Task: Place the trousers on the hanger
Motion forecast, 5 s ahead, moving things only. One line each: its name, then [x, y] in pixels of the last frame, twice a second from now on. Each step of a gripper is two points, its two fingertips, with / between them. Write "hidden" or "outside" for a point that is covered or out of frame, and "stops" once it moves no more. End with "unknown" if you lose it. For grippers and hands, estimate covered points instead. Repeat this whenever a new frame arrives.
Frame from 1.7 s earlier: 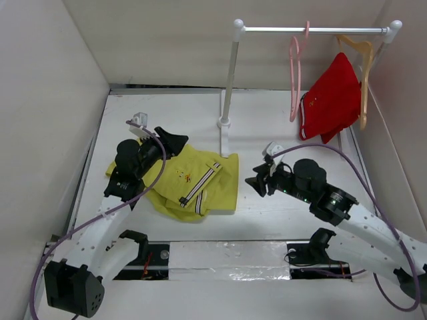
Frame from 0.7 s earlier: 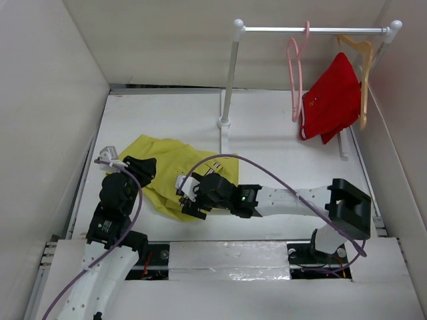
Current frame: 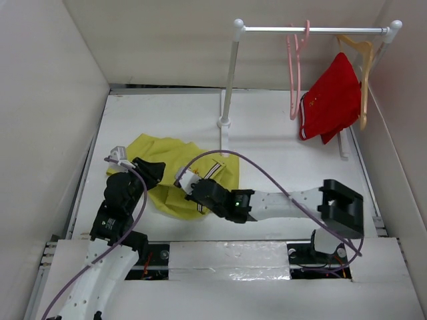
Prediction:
yellow-green trousers: [179, 173] [203, 183] [217, 189] [219, 184] [223, 176] [232, 177] [238, 182] [236, 179] [234, 175] [225, 184] [232, 185]
robot's left gripper: [159, 166]/[164, 163] [160, 167]/[171, 161] [161, 190]/[170, 180] [166, 176]/[168, 175] [116, 118]/[118, 116] [151, 125]/[163, 116] [193, 173]/[195, 173] [212, 214]/[226, 216] [229, 205]/[231, 205] [199, 201]/[201, 201] [182, 199]/[184, 199]
robot's right gripper: [194, 184]/[194, 184] [265, 166]/[265, 166] [289, 175]/[289, 175] [285, 170]/[285, 170] [281, 154]/[281, 154] [304, 155]/[304, 155] [304, 149]/[304, 149] [297, 136]/[297, 136] [301, 136]/[301, 136] [307, 160]/[307, 160] [342, 152]/[342, 152]

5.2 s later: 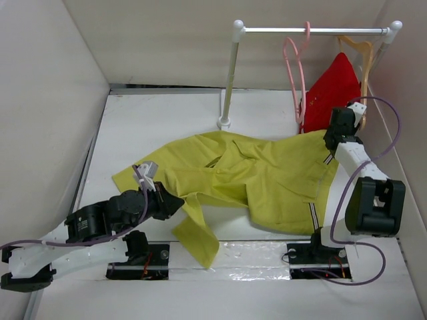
yellow-green trousers: [240, 182] [237, 187] [237, 188] [237, 188] [236, 186] [236, 185] [236, 184] [236, 183] [231, 183] [225, 184] [225, 184]
robot's left gripper: [183, 200]/[185, 201] [187, 187]/[204, 189] [173, 156]/[184, 150] [122, 183]/[129, 168] [122, 174]/[124, 172] [118, 130]/[119, 128] [116, 165]/[130, 154] [123, 153]/[124, 152] [91, 88]/[95, 85] [102, 121]/[114, 112] [189, 145]/[202, 142]
robot's right gripper: [336, 136]/[345, 140] [306, 150]/[306, 150] [260, 177]/[260, 177] [252, 184]/[253, 183] [251, 187]/[252, 187] [251, 188]/[251, 188] [250, 189]/[250, 189] [252, 184]/[252, 184] [258, 180]/[259, 178] [265, 174]/[265, 174] [267, 175]/[274, 173]

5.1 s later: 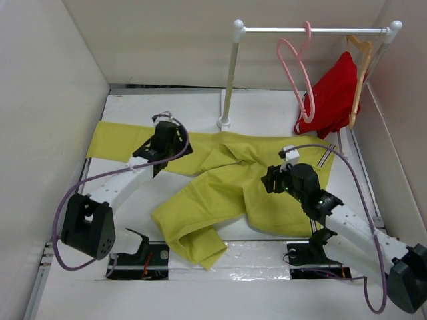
robot's left gripper: [175, 152]/[191, 147] [185, 158]/[199, 152] [188, 157]/[201, 151] [191, 150]/[205, 145] [198, 149]/[212, 147] [194, 150]/[209, 149] [192, 149]/[207, 148] [190, 149]/[205, 147] [190, 152]/[205, 151] [184, 154]/[198, 151] [183, 153]/[185, 152]
robot's right gripper: [261, 178]/[271, 174] [243, 179]/[251, 174] [253, 205]/[253, 205] [274, 173]/[287, 173] [313, 159]/[326, 167] [318, 156]/[323, 160] [320, 155]/[329, 160] [324, 161]/[324, 161] [343, 159]/[343, 159] [325, 139]/[340, 146] [240, 176]/[243, 174]

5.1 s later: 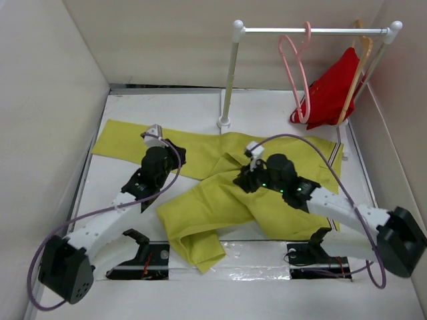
yellow-green trousers: [232, 184] [232, 184] [234, 183] [240, 177] stops
robot's left gripper: [182, 150]/[184, 149] [146, 141]/[153, 137] [143, 146]/[152, 141] [180, 147]/[191, 144] [199, 189]/[204, 189] [202, 240]/[219, 236] [197, 240]/[211, 234] [197, 239]/[209, 235] [196, 238]/[202, 236] [189, 224]/[199, 220] [182, 215]/[191, 211]
robot's right gripper: [233, 180]/[237, 176] [163, 221]/[169, 201] [176, 210]/[176, 210] [241, 165]/[241, 165] [260, 180]/[260, 180] [257, 179]/[257, 179] [257, 178]/[257, 178] [256, 180]/[256, 180] [258, 182]/[266, 179] [216, 200]/[216, 200] [202, 228]/[204, 217]

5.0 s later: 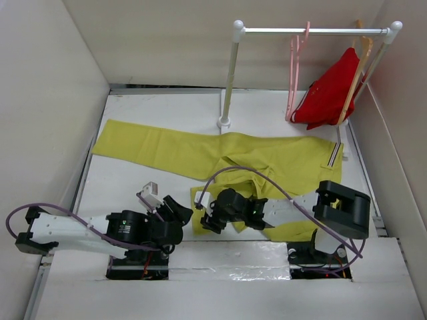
yellow-green trousers: [241, 177] [241, 176] [241, 176] [241, 176] [241, 176] [241, 176] [241, 176] [241, 176] [241, 173] [237, 172] [212, 178]
robot's left gripper: [182, 215]/[191, 211] [175, 213]/[183, 209] [175, 214]/[185, 210] [185, 213]/[194, 207] [189, 215]/[197, 208] [186, 224]/[196, 217] [186, 229]/[196, 224] [194, 227]/[197, 225] [180, 179]/[182, 178] [105, 151]/[107, 149] [37, 164]/[38, 161]
robot's right gripper: [202, 228]/[204, 217] [201, 220]/[202, 218] [205, 208]/[205, 208] [211, 194]/[211, 194] [239, 173]/[239, 173] [253, 174]/[253, 174] [252, 175]/[253, 175] [263, 170]/[264, 170] [275, 178]/[290, 178] [280, 181]/[292, 185] [287, 160]/[297, 166]

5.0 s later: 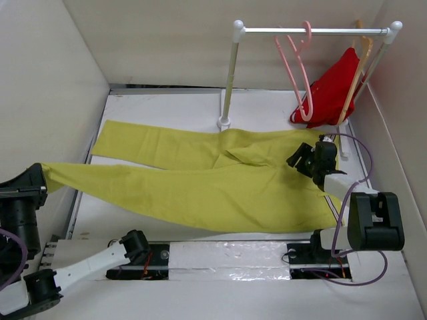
yellow-green trousers: [212, 178] [221, 179] [222, 179] [217, 178] [215, 176] [215, 176] [217, 175] [221, 175] [231, 184] [236, 186] [233, 177]
wooden hanger: [356, 67] [356, 67] [356, 67] [356, 67] [353, 72] stops
robot's left gripper: [37, 164]/[38, 161] [72, 151]/[74, 149] [103, 147]/[106, 146] [104, 149]/[106, 147] [108, 149]/[111, 148] [110, 150]/[112, 149] [97, 154]/[99, 153] [95, 154]/[97, 153] [98, 151]/[100, 150] [96, 150]/[98, 149] [103, 143]/[105, 141]
robot's right gripper: [287, 160]/[297, 166] [310, 157]/[316, 162] [321, 161]/[333, 172] [315, 159]/[315, 159] [311, 137]/[317, 142] [334, 171]/[345, 184] [328, 192]/[336, 206] [340, 189]/[340, 189] [383, 184]/[383, 184] [372, 179]/[372, 179] [364, 168]/[364, 168]

